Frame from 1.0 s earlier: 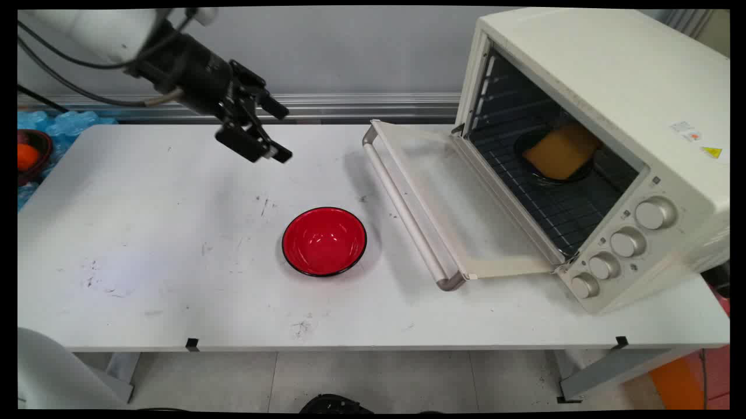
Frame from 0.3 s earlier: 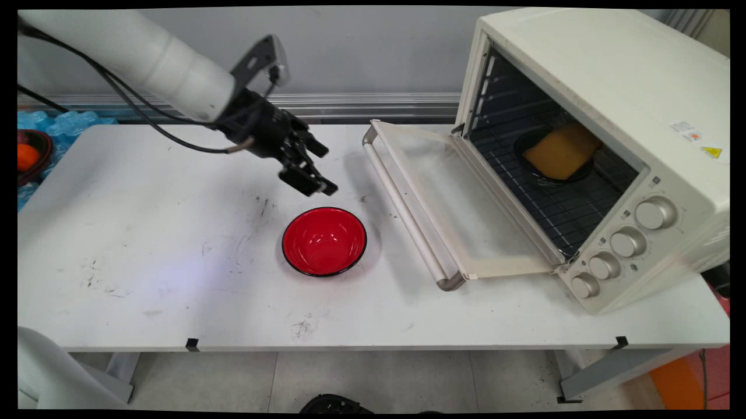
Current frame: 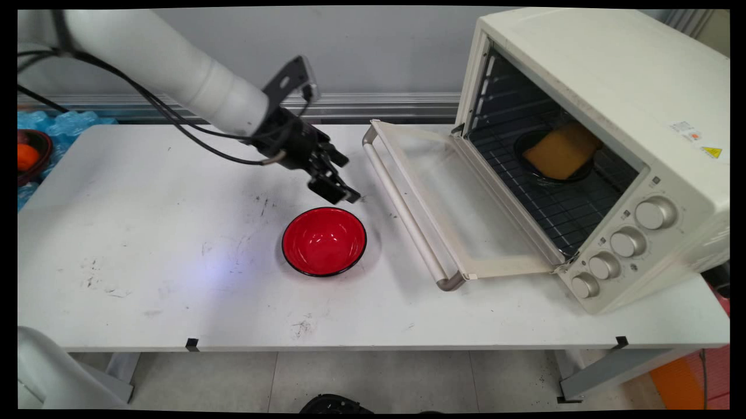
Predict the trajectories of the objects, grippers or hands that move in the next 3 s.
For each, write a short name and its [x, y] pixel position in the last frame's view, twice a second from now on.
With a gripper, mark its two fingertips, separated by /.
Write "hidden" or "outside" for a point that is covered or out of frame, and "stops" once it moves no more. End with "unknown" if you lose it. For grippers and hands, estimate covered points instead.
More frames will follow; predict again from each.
toaster oven glass door: [458, 199] [458, 199] [458, 199] [459, 198] [462, 195] [468, 188] [480, 175]
black robot gripper: [357, 198]/[346, 162] [379, 208]/[366, 174] [391, 210]/[381, 189] [393, 206]/[388, 197] [401, 196]/[397, 191] [414, 183]/[411, 178] [429, 164]/[425, 158]

